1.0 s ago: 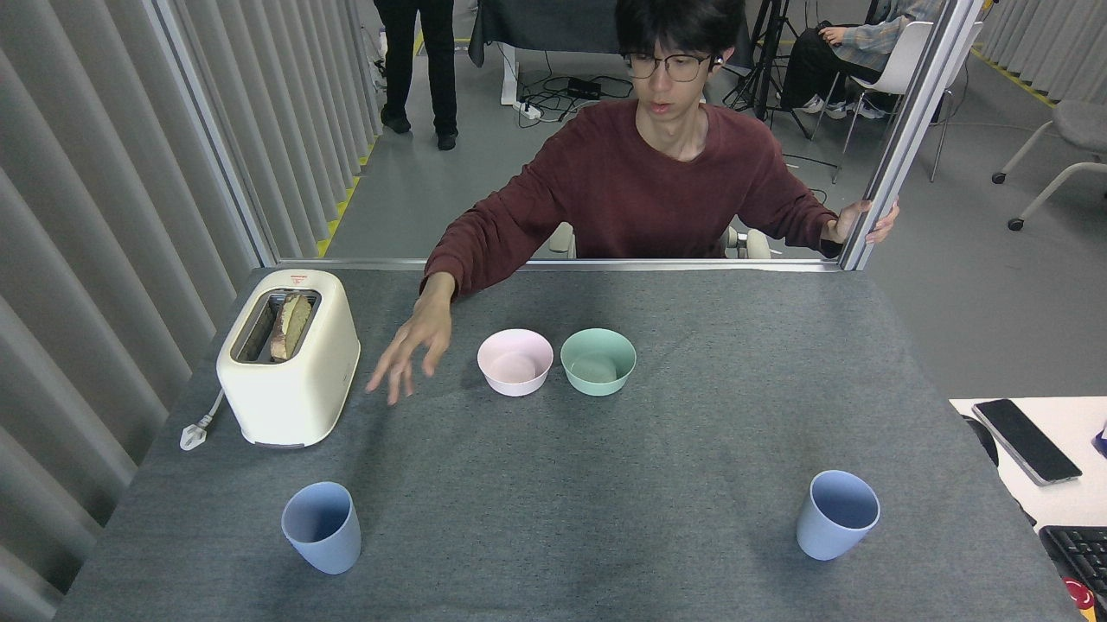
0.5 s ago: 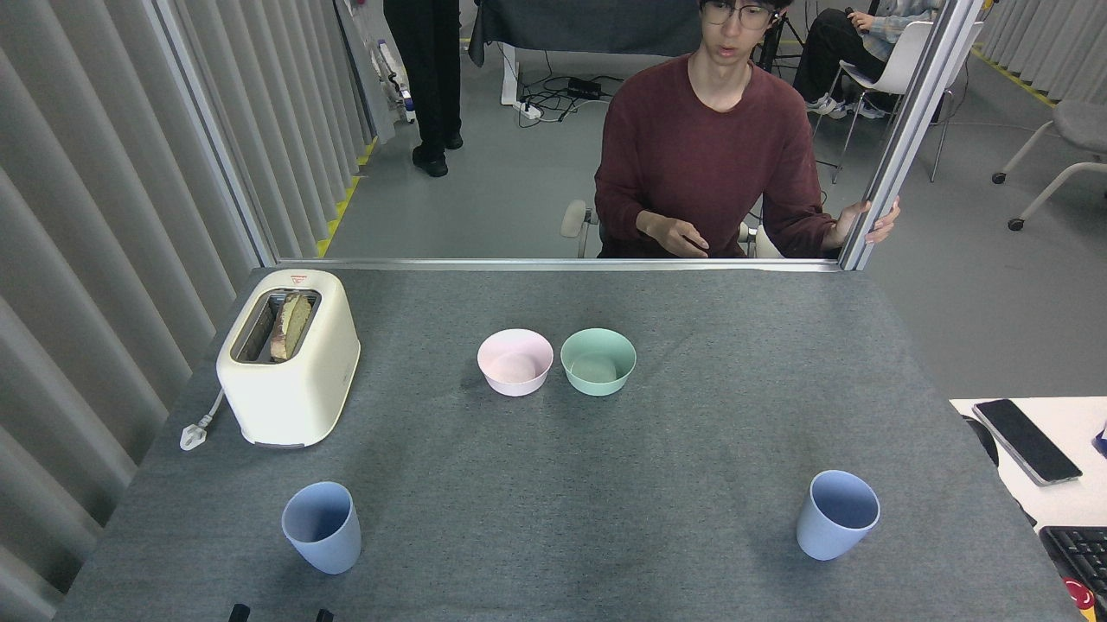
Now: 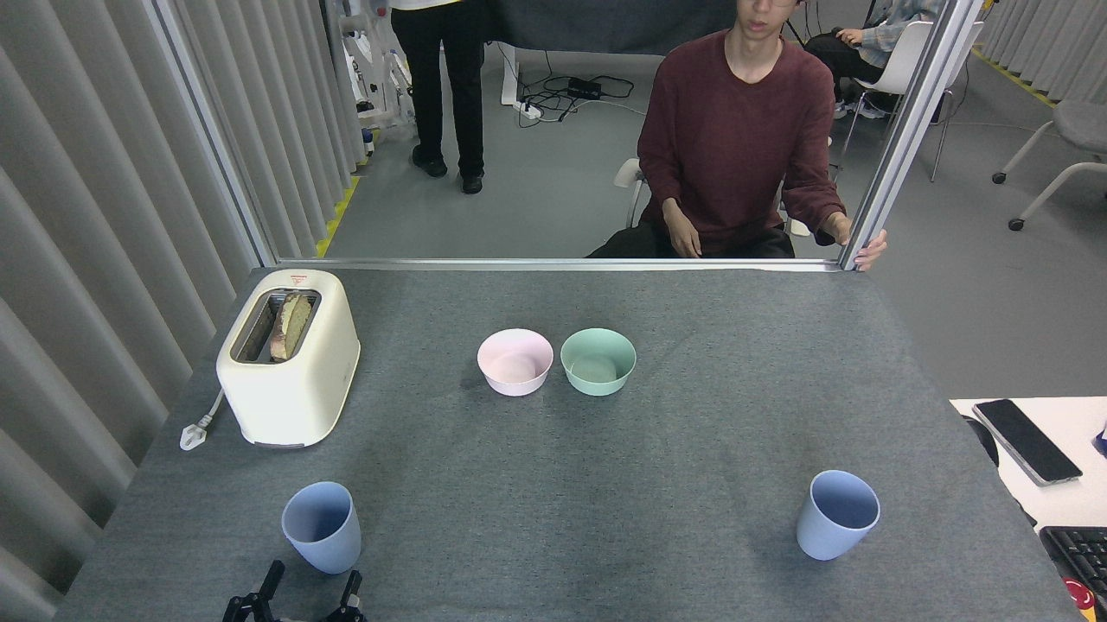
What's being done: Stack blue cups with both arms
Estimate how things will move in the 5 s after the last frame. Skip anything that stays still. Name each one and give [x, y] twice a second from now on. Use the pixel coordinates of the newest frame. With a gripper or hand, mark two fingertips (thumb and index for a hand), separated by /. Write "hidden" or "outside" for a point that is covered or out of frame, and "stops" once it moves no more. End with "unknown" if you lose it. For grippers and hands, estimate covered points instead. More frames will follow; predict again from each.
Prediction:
blue cup: [322, 527] [322, 527] [359, 507] [545, 543] [601, 566] stops
hand on the left: [699, 249]/[695, 259] [726, 247]/[721, 256] [732, 237]/[723, 244] [730, 233]/[723, 240] [732, 233]/[723, 240] [732, 233]/[723, 240] [732, 233]/[723, 240] [732, 233]/[723, 240] [732, 233]/[723, 240] [732, 233]/[723, 240] [754, 84]/[760, 88]
hand on the right: [854, 237]/[884, 233] [844, 226]/[880, 235] [842, 231]/[880, 238] [832, 21]/[840, 11] [822, 4]/[834, 0] [818, 5]/[830, 0] outside outside [820, 9]/[828, 0] [817, 22]/[817, 8] [790, 35]/[794, 18]
robot's left gripper: [278, 559]/[349, 567] [287, 527]/[356, 533] [342, 494]/[388, 503] [530, 513]/[571, 548] [581, 533]/[632, 589] [562, 535]/[614, 591] [477, 547]/[529, 598] [181, 548]/[253, 543] outside/[219, 613] outside outside
robot's right gripper: outside outside outside outside outside outside outside outside outside [907, 583]/[828, 574] [900, 546]/[826, 538]

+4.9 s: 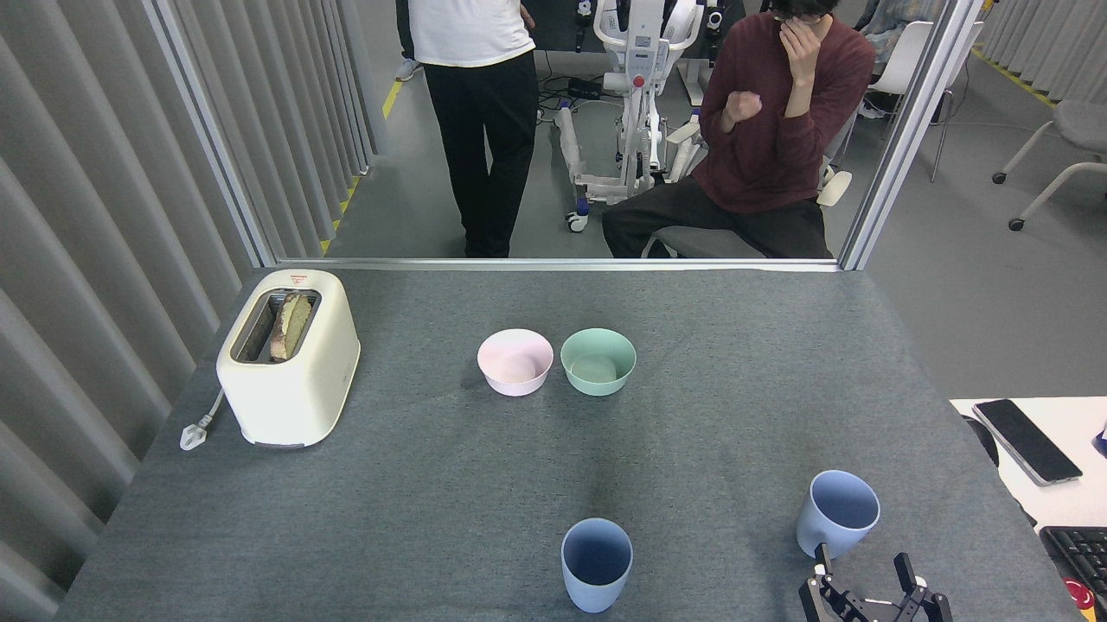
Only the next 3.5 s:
blue cup: [837, 513] [837, 510] [817, 506] [671, 506] [604, 526] [605, 535] [602, 539] [600, 544]
hand on the left: [752, 95]/[758, 102] [761, 21]/[775, 10] outside outside outside outside outside [756, 16]/[766, 2]
hand on the right: [784, 36]/[791, 19] [825, 26]/[811, 10] outside outside [801, 29]/[806, 17] outside outside [801, 12]/[780, 0]
robot's right gripper: [902, 550]/[827, 542] [877, 497]/[806, 494] [830, 475]/[792, 477] [658, 460]/[619, 484] [610, 480]/[567, 508] [614, 487]/[573, 513] [636, 481]/[567, 523] [825, 531]/[750, 538]

